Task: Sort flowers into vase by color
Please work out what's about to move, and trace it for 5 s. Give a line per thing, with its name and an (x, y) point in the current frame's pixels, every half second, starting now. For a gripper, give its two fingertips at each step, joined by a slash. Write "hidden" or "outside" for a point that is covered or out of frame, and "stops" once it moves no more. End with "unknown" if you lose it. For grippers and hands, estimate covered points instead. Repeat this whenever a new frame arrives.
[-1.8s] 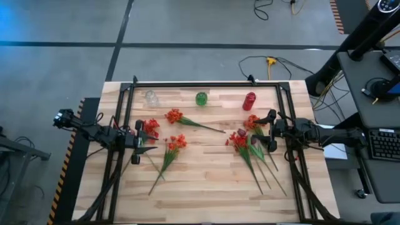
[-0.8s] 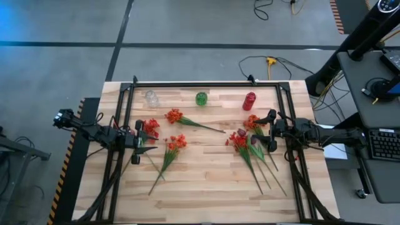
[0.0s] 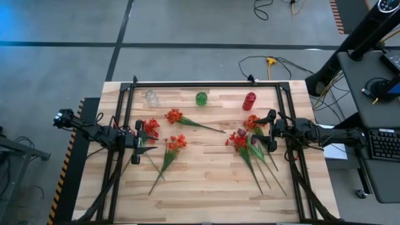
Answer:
robot's left gripper: (158, 141)/(157, 147) (158, 141)/(157, 147) (157, 139)/(156, 145) (150, 132)/(149, 138) (151, 131)/(149, 137) (155, 130)/(154, 135) (168, 134)/(169, 140) (168, 130)/(170, 136) (164, 120)/(167, 125) (160, 116)/(164, 125) (160, 116)/(164, 124)
robot's right gripper: (251, 137)/(251, 125) (251, 137)/(251, 125) (251, 135)/(252, 123) (252, 126)/(254, 117) (252, 125)/(254, 116) (252, 125)/(253, 117) (246, 125)/(248, 117) (235, 124)/(237, 113) (215, 128)/(217, 115) (198, 131)/(200, 119) (192, 129)/(194, 118)

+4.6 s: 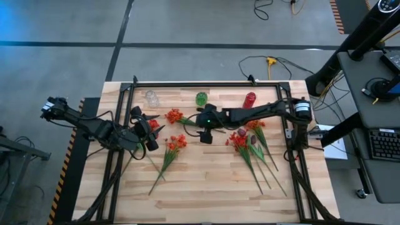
orange flower bunch: (189, 122) (189, 122) (189, 122) (189, 122) (188, 121) (188, 113) (189, 105) (191, 91) (195, 88) (198, 88) (206, 73)
robot's left gripper: (160, 116)/(164, 125) (160, 116)/(163, 124) (159, 115)/(163, 123) (157, 112)/(161, 119) (157, 112)/(161, 119) (153, 107)/(159, 113) (147, 100)/(154, 106) (151, 104)/(157, 111) (166, 125)/(167, 133) (171, 136)/(171, 145) (173, 131)/(173, 140)
robot's right gripper: (196, 131)/(198, 119) (191, 129)/(193, 118) (192, 128)/(194, 118) (193, 129)/(194, 121) (192, 129)/(192, 124) (192, 124)/(192, 124) (194, 112)/(194, 112) (195, 96)/(195, 96) (198, 97)/(198, 96) (200, 101)/(200, 101) (207, 84)/(207, 84)

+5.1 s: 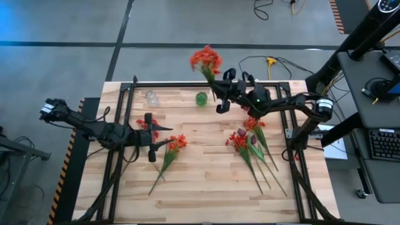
orange flower bunch: (208, 69) (198, 82) (196, 92) (206, 80) (231, 65) (248, 56) (258, 52) (258, 48) (259, 58) (256, 61) (251, 61)
robot's left gripper: (173, 131)/(174, 139) (175, 127)/(176, 136) (176, 134)/(175, 142) (176, 130)/(175, 137) (175, 127)/(175, 135) (175, 127)/(176, 134) (173, 115)/(175, 122) stops
robot's right gripper: (210, 82)/(210, 81) (200, 96)/(200, 95) (197, 101)/(197, 101) (202, 80)/(203, 79) (230, 70)/(230, 69) (247, 66)/(247, 66) (252, 65)/(253, 65) (253, 59)/(254, 59) (256, 68)/(256, 68) (252, 70)/(253, 69) (249, 69)/(250, 69)

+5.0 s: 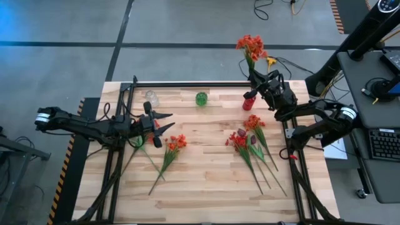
orange flower bunch: (251, 61) (249, 63) (248, 65) (245, 73) (246, 75) (249, 79) stops
robot's left gripper: (173, 115)/(175, 122) (173, 115)/(175, 122) (173, 115)/(175, 122) (173, 115)/(175, 122) (173, 115)/(175, 122) (173, 115)/(175, 122) (173, 115)/(175, 122) (173, 115)/(175, 122) (174, 119)/(175, 125) (163, 138)/(164, 144) (155, 156)/(159, 160)
robot's right gripper: (249, 69)/(250, 69) (247, 70)/(247, 70) (247, 71)/(248, 70) (246, 72)/(249, 69) (246, 73)/(251, 69) (248, 76)/(254, 72) (252, 79)/(257, 75) (252, 83)/(259, 78) (255, 91)/(261, 87) (258, 104)/(264, 100) (259, 116)/(265, 112)

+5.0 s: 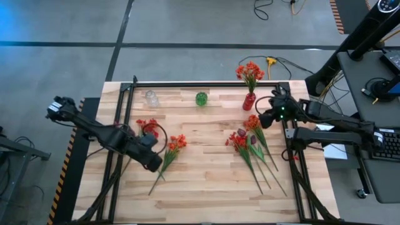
robot's left gripper: (155, 156)/(159, 160) (150, 162)/(155, 164) (145, 162)/(154, 164) (142, 158)/(151, 160) (143, 159)/(153, 160) (143, 159)/(153, 160) (144, 159)/(154, 160) (143, 159)/(152, 160) (143, 158)/(152, 160) (143, 159)/(153, 160) (146, 158)/(152, 158)
robot's right gripper: (259, 116)/(265, 112) (257, 120)/(263, 115) (257, 122)/(262, 117) (258, 123)/(263, 117) (258, 123)/(263, 117) (258, 123)/(263, 117) (257, 122)/(262, 117) (255, 125)/(260, 121) (246, 127)/(251, 121) (251, 127)/(256, 121) (251, 127)/(255, 121)

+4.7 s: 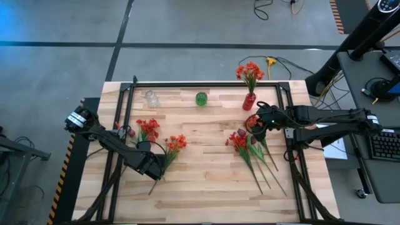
purple tulip: (143, 151) (147, 151) (151, 150) (155, 149) (154, 139) (165, 134) (176, 128) (167, 101) (158, 74) (152, 70) (146, 68)
red flower bunch: (141, 140) (147, 140) (154, 139) (160, 139) stops
robot's left gripper: (144, 158)/(153, 159) (148, 158)/(152, 159) (150, 159)/(150, 159) (150, 159)/(150, 159) (162, 148)/(162, 148) (182, 137)/(182, 137) (183, 124)/(183, 124) (166, 85)/(166, 85) (160, 81)/(160, 81) (154, 78)/(154, 78) (149, 76)/(149, 76)
robot's right gripper: (251, 127)/(255, 121) (250, 127)/(254, 121) (250, 127)/(254, 121) (250, 127)/(254, 121) (250, 127)/(254, 121) (243, 130)/(246, 122) (241, 131)/(244, 123) (240, 130)/(242, 122) (239, 130)/(242, 122) (238, 130)/(240, 122) (233, 121)/(234, 112)

